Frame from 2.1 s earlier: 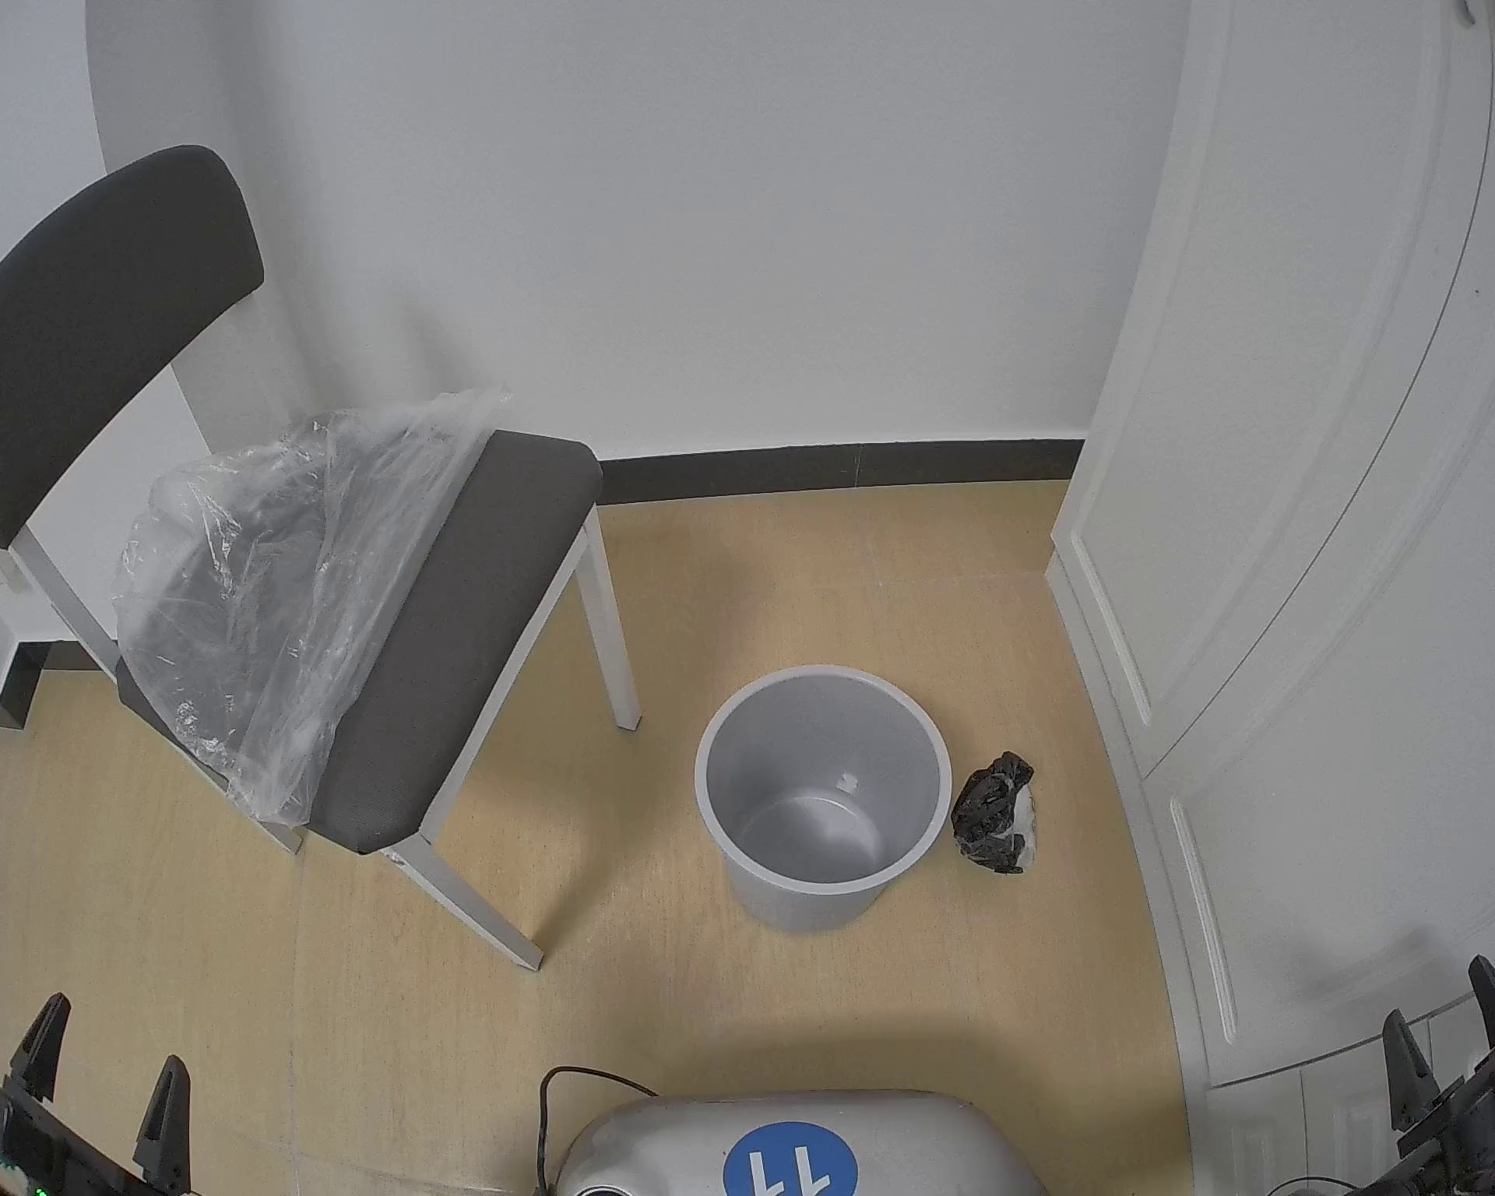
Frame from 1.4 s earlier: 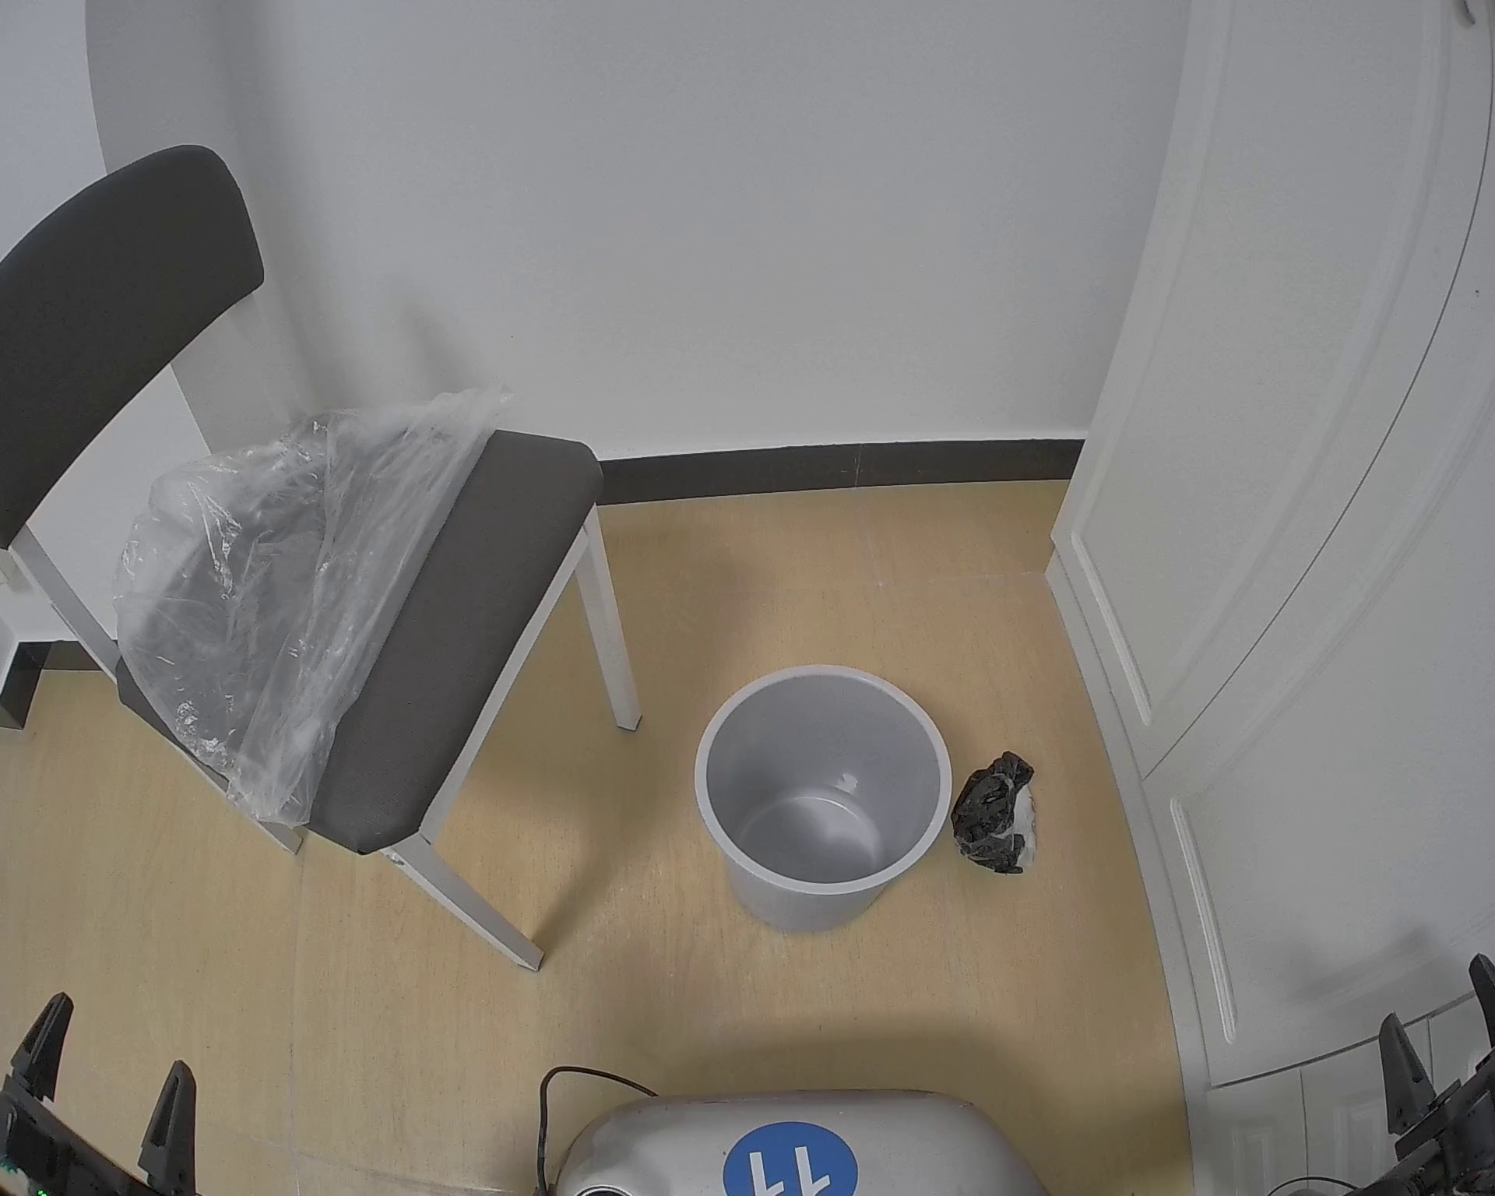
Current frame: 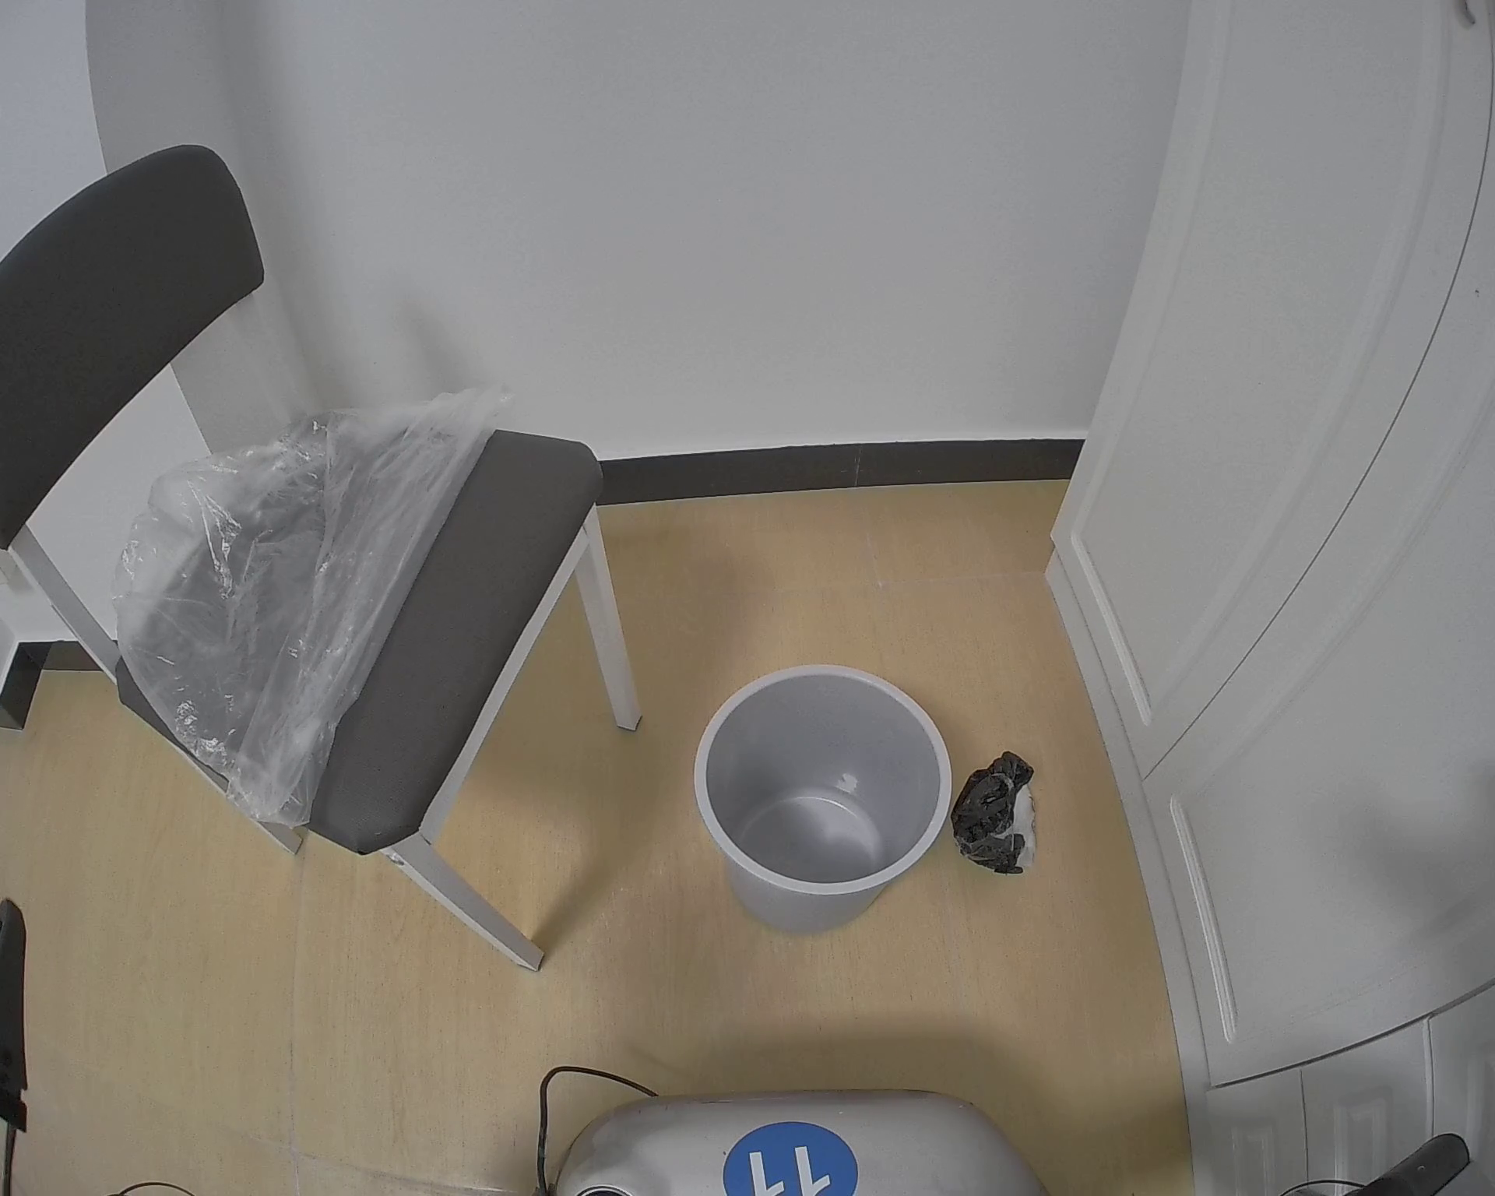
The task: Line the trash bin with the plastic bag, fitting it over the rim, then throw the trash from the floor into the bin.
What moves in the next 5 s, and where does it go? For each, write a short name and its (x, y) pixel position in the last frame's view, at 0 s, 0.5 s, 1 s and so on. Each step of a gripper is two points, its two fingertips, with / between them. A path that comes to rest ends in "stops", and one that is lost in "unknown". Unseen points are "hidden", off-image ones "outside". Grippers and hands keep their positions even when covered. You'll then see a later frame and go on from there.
robot's left gripper: outside/(14, 902) outside/(101, 766) (42, 651)/(160, 750) (144, 654)/(263, 760) (213, 636)/(328, 736) (239, 628)/(347, 722) (207, 608)/(311, 691) (187, 572)/(292, 656) (251, 587)/(353, 673) (266, 588)/(365, 672) (258, 579)/(359, 662)
robot's right gripper: outside (1434, 493)/outside (1262, 486)/(1363, 524) (1222, 537)/(1331, 553) (1211, 546)/(1323, 559) (1214, 546)/(1324, 559) (1225, 538)/(1331, 553) (1228, 536)/(1334, 552) (1233, 532)/(1336, 549) stops

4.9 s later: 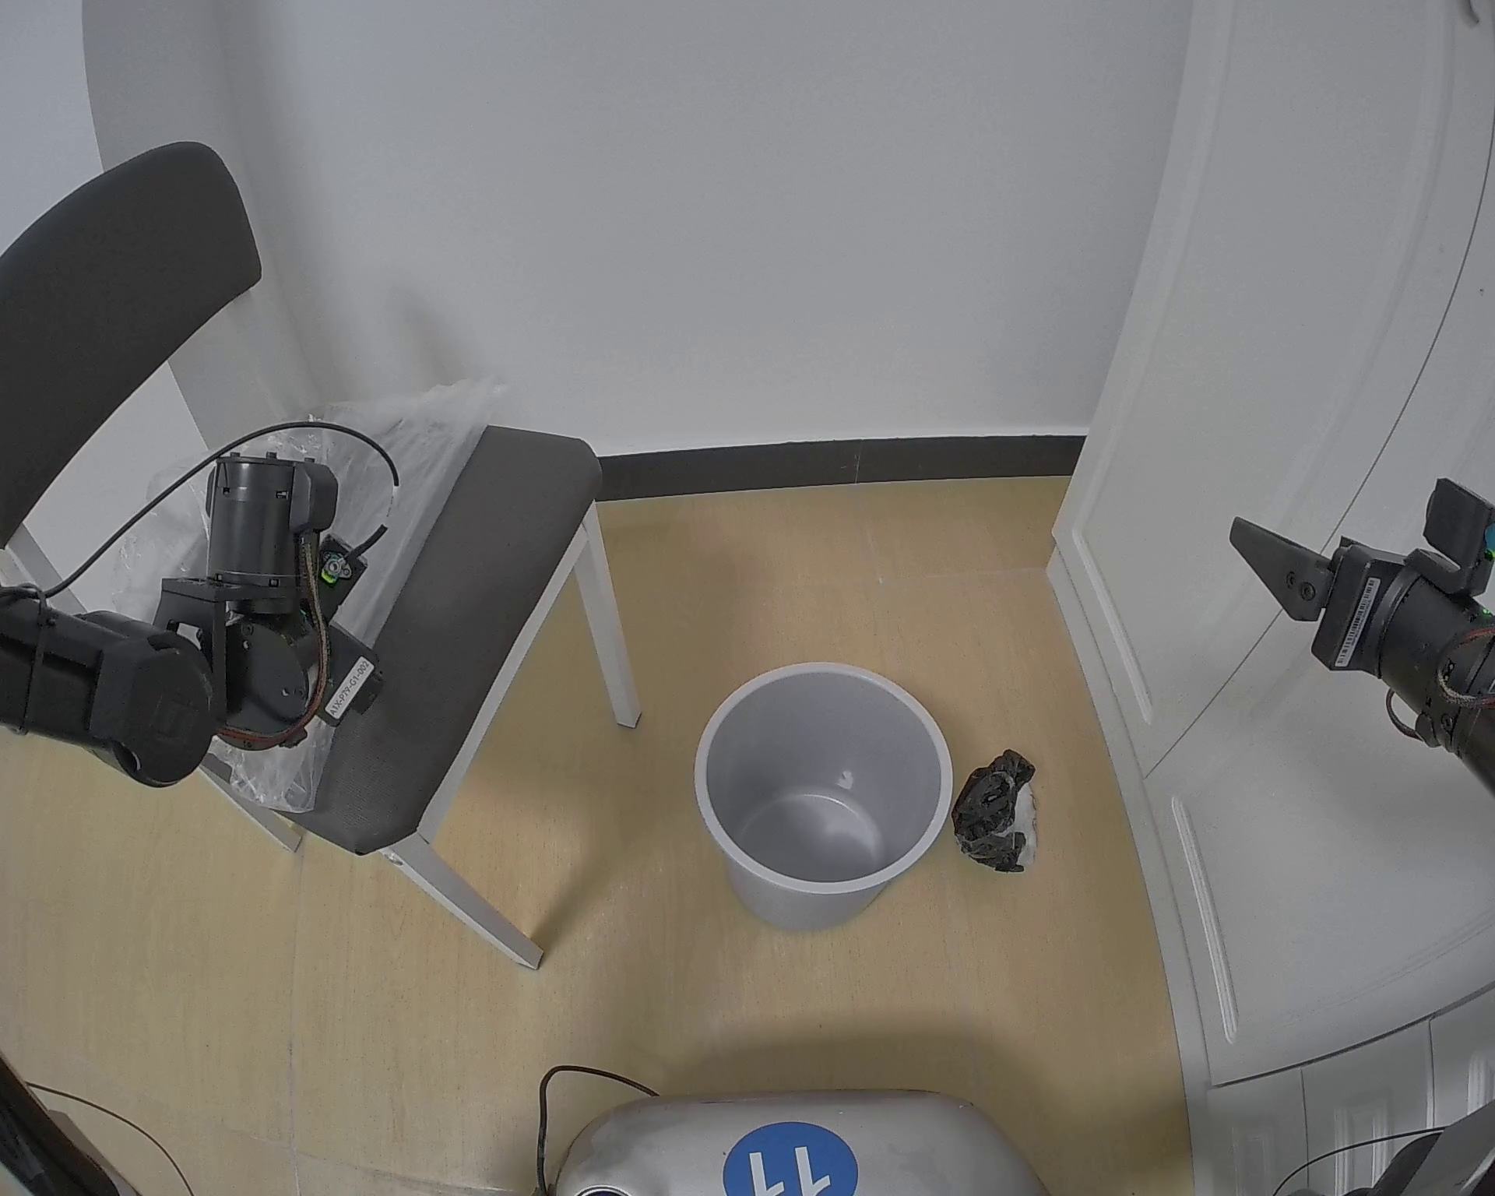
clear plastic bag: (285, 572) (285, 572) (279, 568) (274, 564) (271, 565) (277, 565) (284, 564) (291, 563) (349, 580) (420, 600) (491, 621)
robot's left gripper: (259, 582)/(360, 665) (247, 587)/(347, 668) (228, 593)/(325, 673) (216, 580)/(314, 658) (203, 589)/(299, 665) (210, 597)/(300, 670) (261, 629)/(266, 633) (283, 581)/(289, 584) (370, 554)/(378, 556) (516, 551)/(524, 551) (554, 544)/(563, 544)
robot's right gripper: (1239, 529)/(1341, 547) (1239, 529)/(1341, 547) (1240, 528)/(1343, 546) (1244, 526)/(1346, 545) (1245, 524)/(1346, 544) (1250, 521)/(1349, 541) (1252, 522)/(1349, 541) (1230, 484)/(1327, 517) (1185, 532)/(1288, 555) (1096, 595)/(1208, 604) (986, 671)/(1103, 682)

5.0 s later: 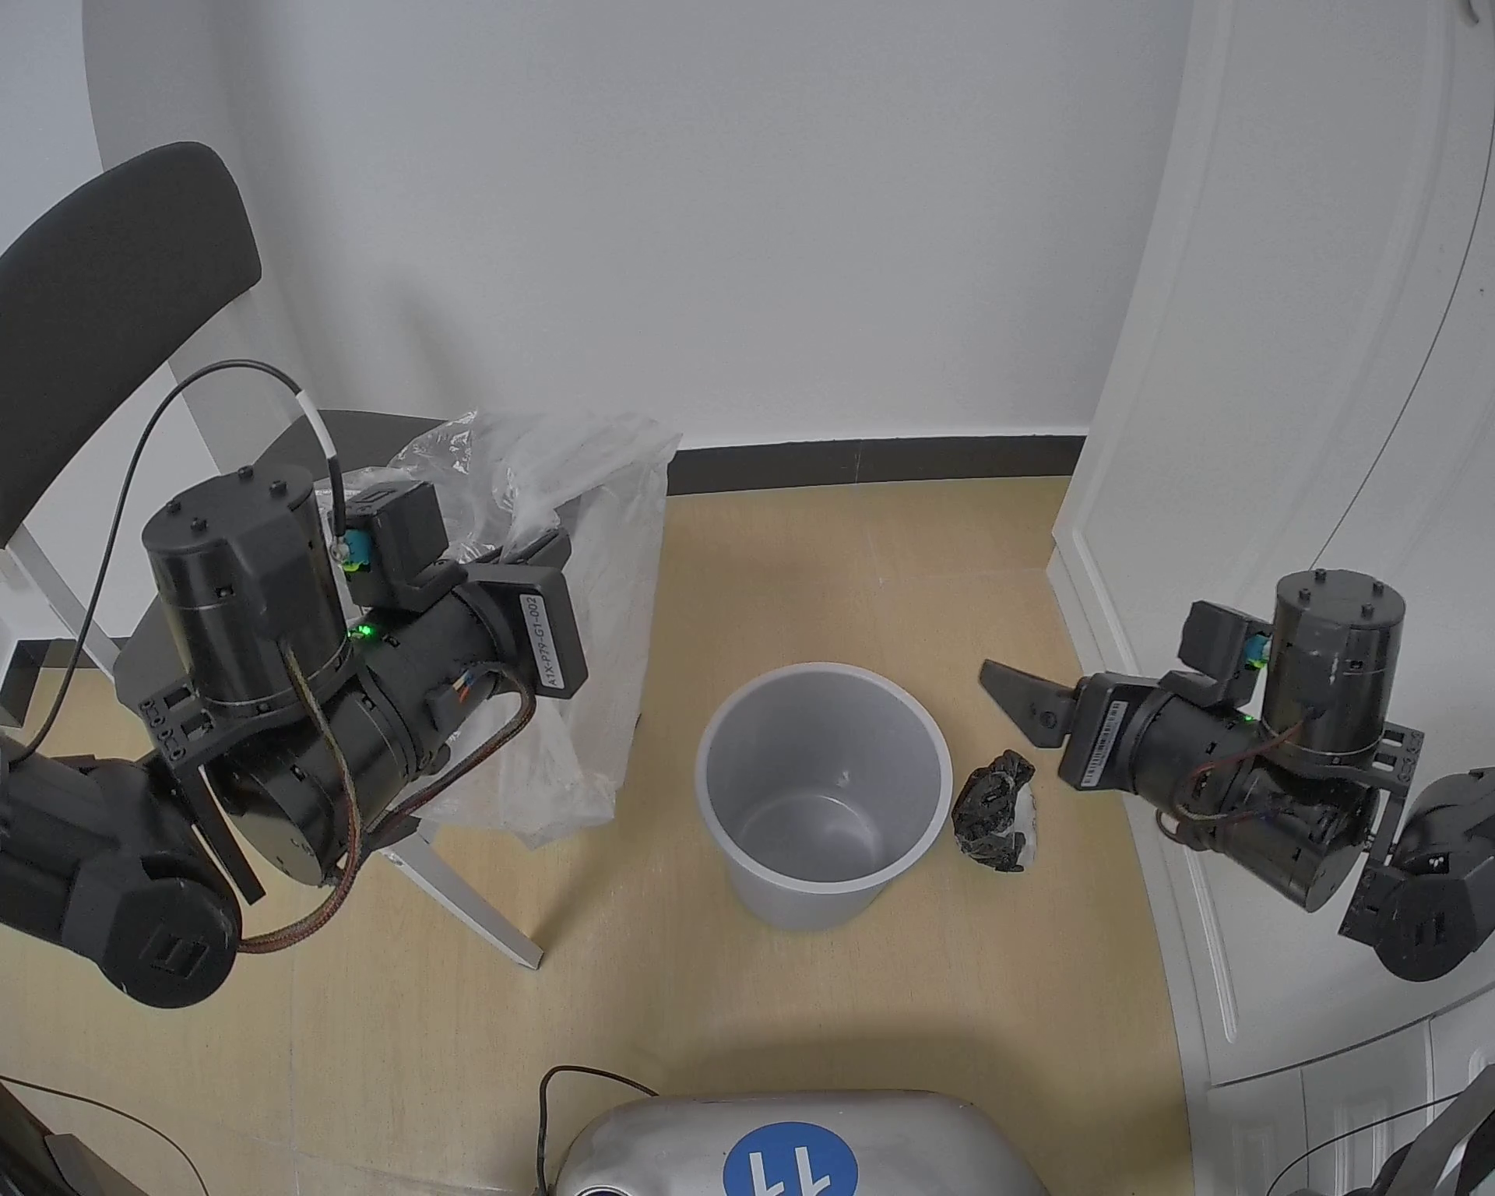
clear plastic bag: (491, 621) (535, 635) (593, 670) (604, 648) (615, 625) (626, 603) (634, 573) (631, 544) (631, 528) (617, 533) (575, 526)
robot's left gripper: (554, 544)/(563, 544) (585, 528)/(594, 528) (601, 504)/(612, 505) (614, 422)/(625, 421) (600, 392)/(611, 390) (568, 295)/(578, 290) (526, 249)/(536, 243) (508, 205)/(517, 198) (489, 162)/(498, 154) (482, 152)/(491, 144) (461, 137)/(469, 128)
robot's right gripper: (986, 671)/(1103, 682) (858, 686)/(973, 726) (826, 712)/(943, 748) (813, 743)/(933, 772) (822, 772)/(942, 794) (822, 792)/(942, 810) (842, 768)/(960, 788) (882, 746)/(992, 765) (887, 698)/(986, 737) (895, 730)/(997, 756) (896, 772)/(1001, 785)

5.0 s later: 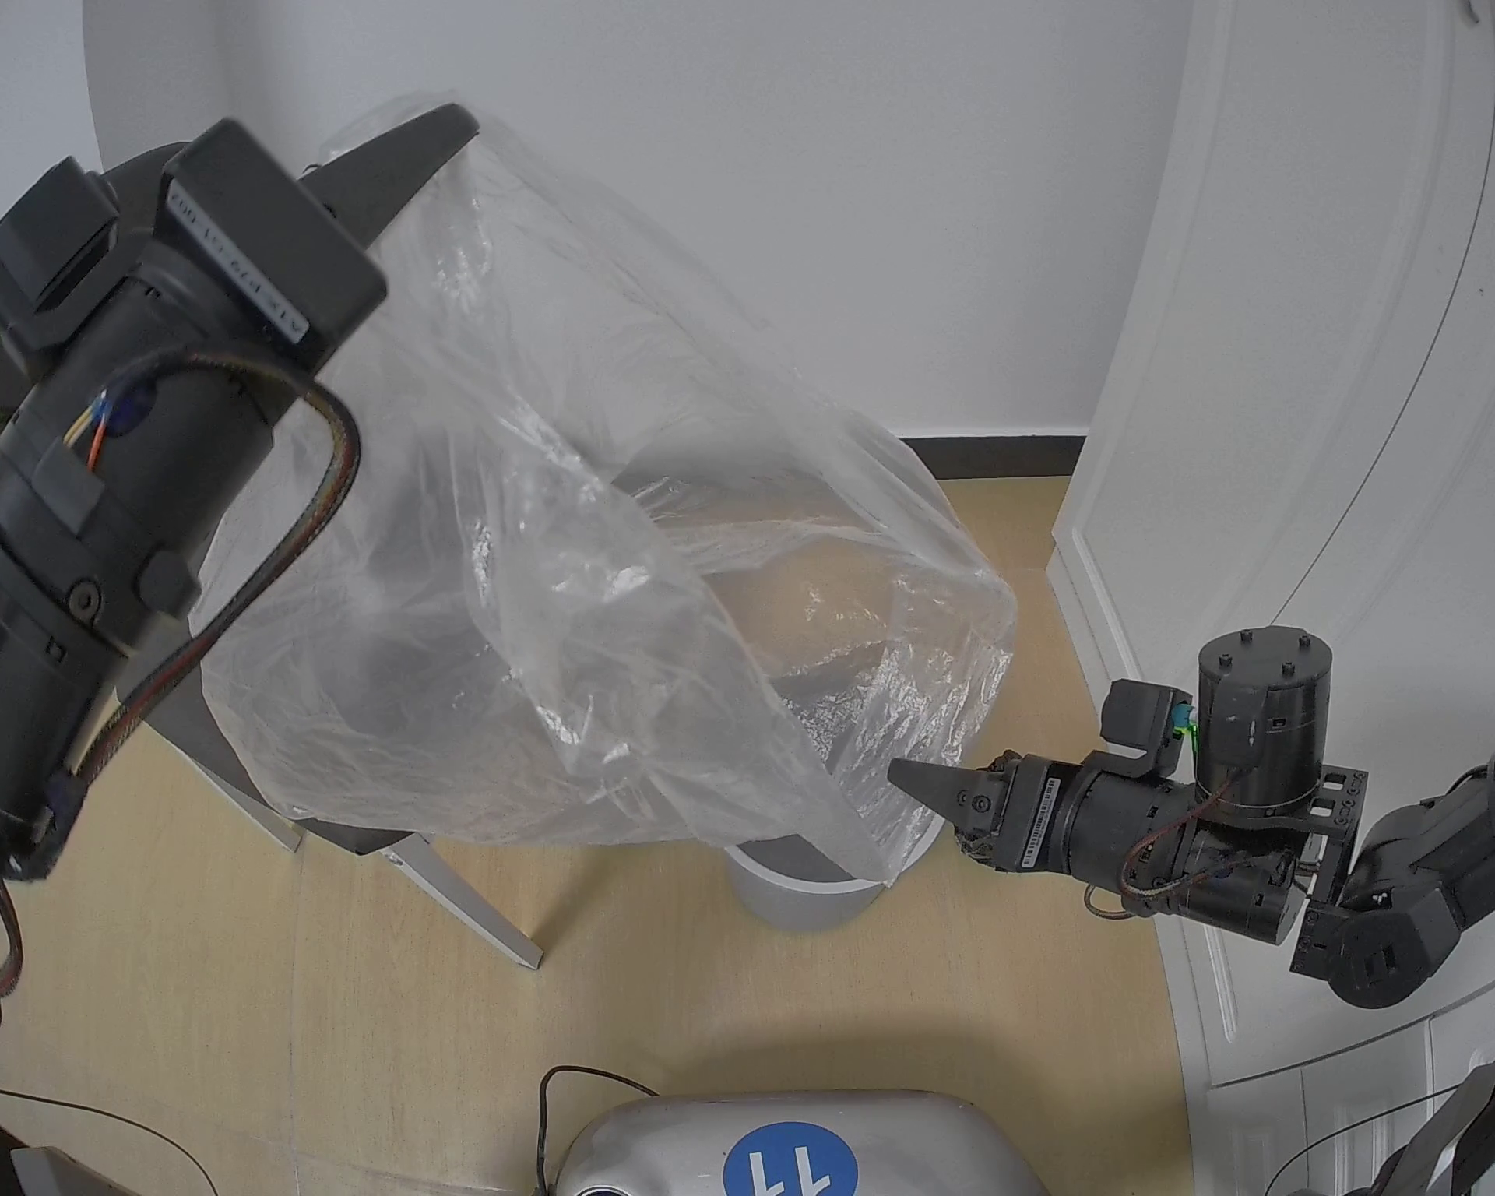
clear plastic bag: (575, 526) (570, 522) (565, 519) (563, 523) (562, 539) (571, 605) (592, 657) (630, 646) (668, 635) (822, 720) (848, 811)
robot's left gripper: (461, 137)/(469, 128) (449, 130)/(457, 121) (454, 131)/(462, 122) (457, 132)/(465, 123) (460, 132)/(468, 123) (520, 265)/(530, 259) (533, 269)/(543, 263) (528, 255)/(538, 249) (544, 345)/(554, 342) (600, 690)/(610, 695) (638, 764)/(647, 769)
robot's right gripper: (896, 772)/(1001, 785) (876, 783)/(982, 794) (859, 811)/(967, 816) (846, 776)/(953, 787) (824, 798)/(930, 807) (826, 808)/(933, 816) (824, 856)/(932, 854) (804, 868)/(893, 866) (948, 813)/(954, 813) (1074, 664)/(1078, 665) (1088, 681)/(1093, 681)

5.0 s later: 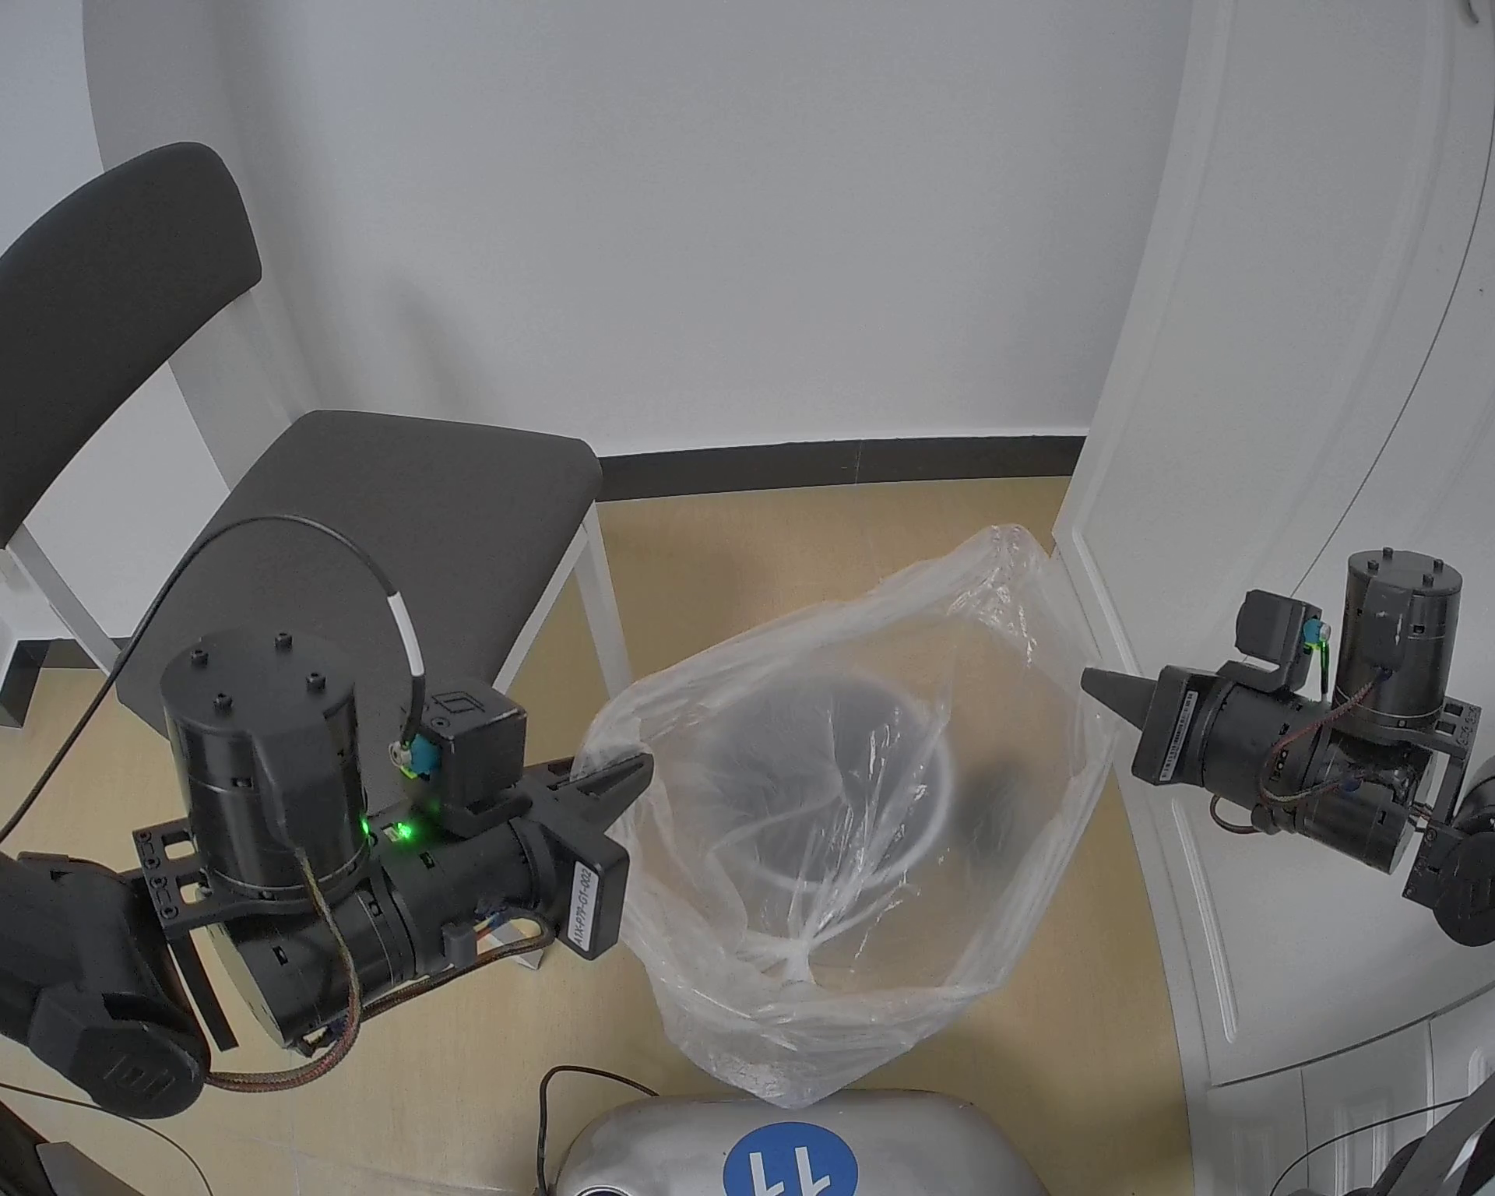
clear plastic bag: (848, 811) (788, 784) (729, 757) (666, 743) (703, 722) (680, 723) (657, 738) (641, 737) (631, 747) (629, 757) (684, 756)
robot's left gripper: (638, 764)/(647, 769) (572, 698)/(581, 701) (496, 600)/(504, 602) (512, 536)/(521, 537) (509, 482)/(519, 482) (520, 478)/(530, 478) (518, 469)/(529, 469) (509, 456)/(519, 456) stops
robot's right gripper: (1088, 681)/(1093, 681) (1124, 725)/(1130, 723) (1160, 728)/(1165, 726) (1044, 804)/(1062, 796) (975, 824)/(1077, 796) (1019, 773)/(1116, 761) (936, 843)/(1038, 824) (961, 857)/(966, 856) (903, 892)/(990, 872) (870, 906)/(957, 885) (978, 880)/(983, 879)

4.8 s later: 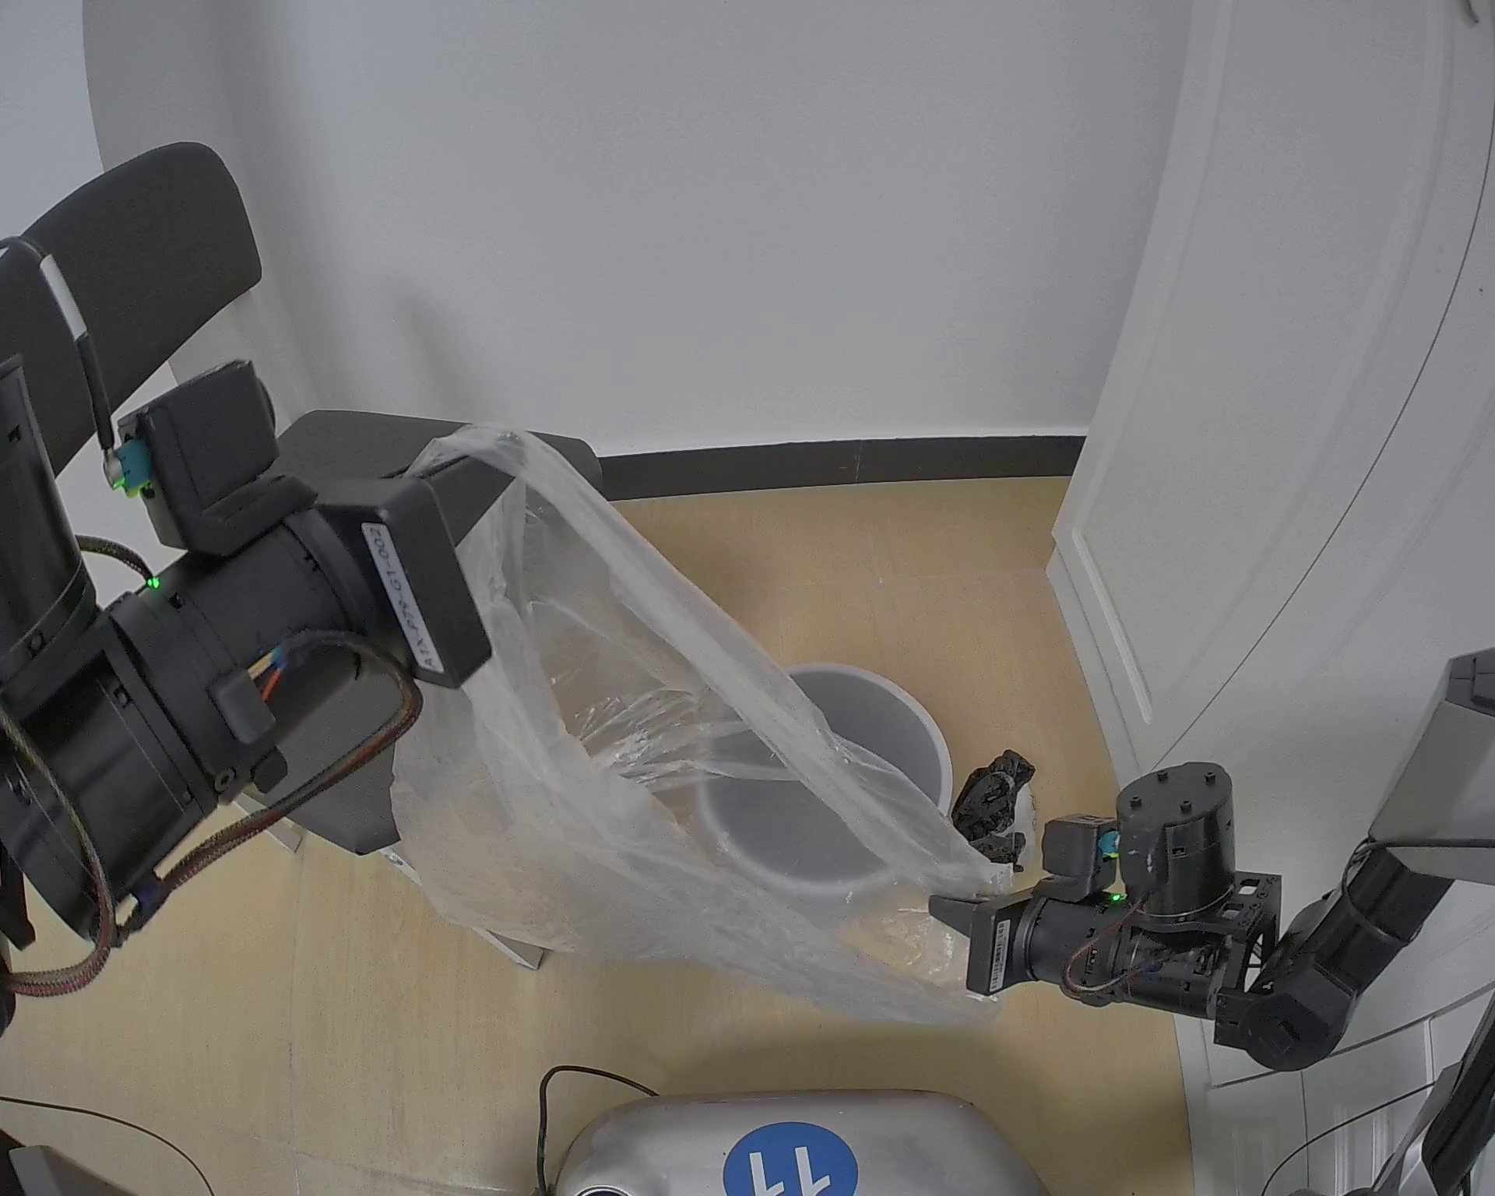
clear plastic bag: (638, 757) (752, 755) (867, 753) (881, 749) (872, 754) (872, 755) (882, 729) (888, 724) (875, 756) (859, 771) (850, 773)
robot's left gripper: (509, 454)/(519, 453) (560, 541)/(570, 542) (602, 710)/(611, 713) (531, 666)/(540, 668) (499, 637)/(508, 639) (513, 596)/(522, 597) (655, 557)/(665, 559) (815, 589)/(825, 589) (822, 607)/(830, 607) (798, 621)/(806, 620) (777, 610)/(785, 609)
robot's right gripper: (936, 905)/(941, 903) (1060, 772)/(1065, 771) (1145, 665)/(1150, 666) (1192, 668)/(1197, 667) (1209, 706)/(1214, 704) (1208, 710)/(1214, 708) (1110, 599)/(1116, 597) (962, 619)/(968, 619) (918, 650)/(924, 649) (889, 679)/(894, 679) (889, 691)/(893, 692)

